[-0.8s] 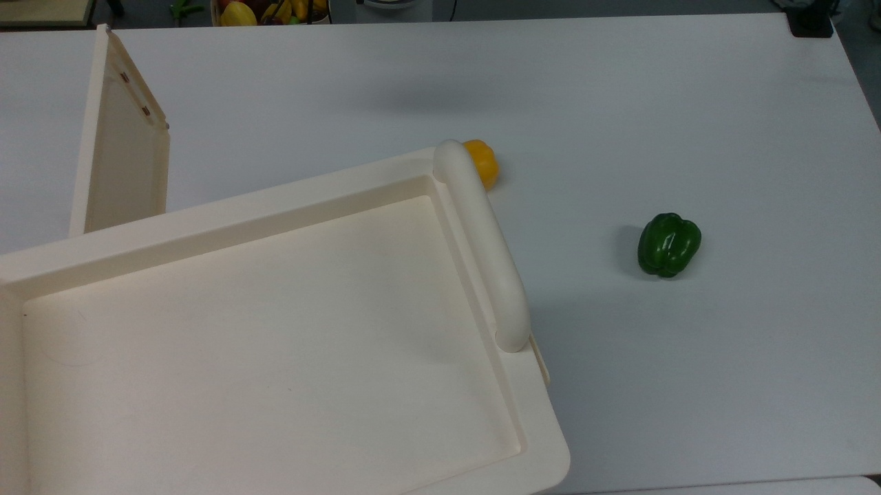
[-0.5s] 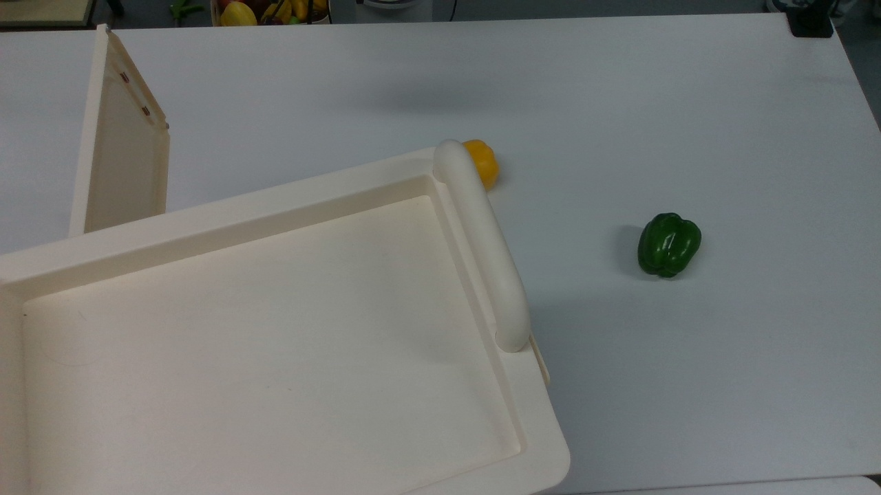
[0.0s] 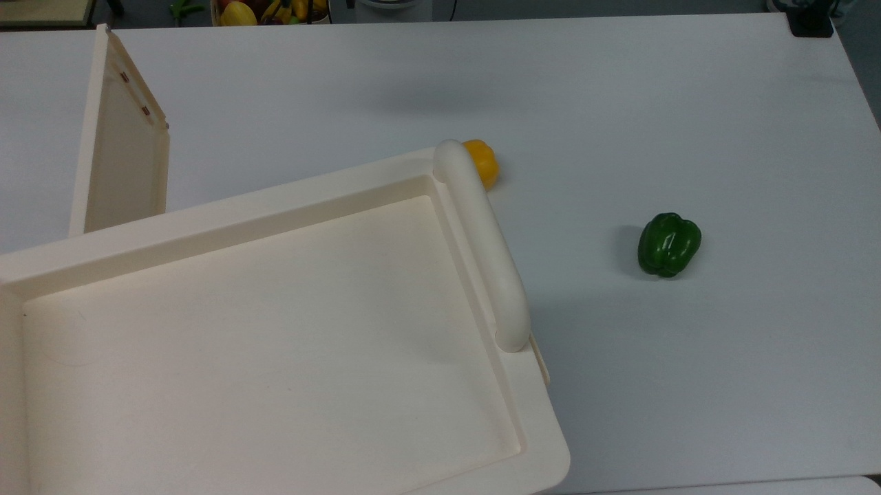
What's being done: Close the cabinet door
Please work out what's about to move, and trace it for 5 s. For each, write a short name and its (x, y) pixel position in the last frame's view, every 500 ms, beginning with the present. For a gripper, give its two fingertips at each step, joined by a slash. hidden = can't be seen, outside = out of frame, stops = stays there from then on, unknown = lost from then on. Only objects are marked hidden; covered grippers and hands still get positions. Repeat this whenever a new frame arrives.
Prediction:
cream cabinet door: (125, 180) (125, 180) (125, 180) (125, 180) (125, 180) (132, 180) (163, 183) (201, 192) (222, 208) (241, 224) (249, 235)
gripper: (295, 13)/(353, 13) (329, 16)/(330, 16) outside outside (28, 18)/(29, 18) (84, 65)/(84, 64) (156, 90)/(156, 90) (221, 125)/(221, 124) (258, 167)/(259, 167) (268, 191)/(269, 191) (279, 224)/(279, 224)

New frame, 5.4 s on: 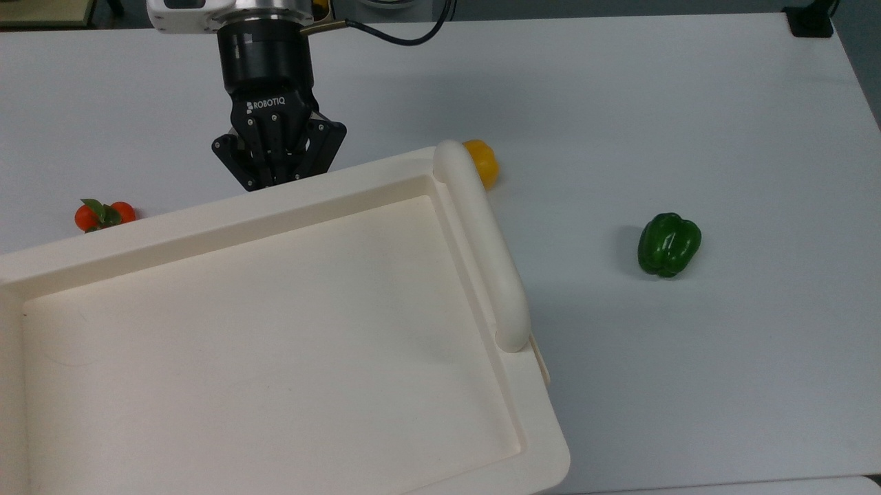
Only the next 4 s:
gripper: (287, 241)/(287, 240) (296, 252)/(296, 252) (305, 258)/(305, 258) (311, 246)/(325, 245) (223, 181)/(283, 174) (194, 65)/(252, 59) outside outside (319, 28)/(396, 31)

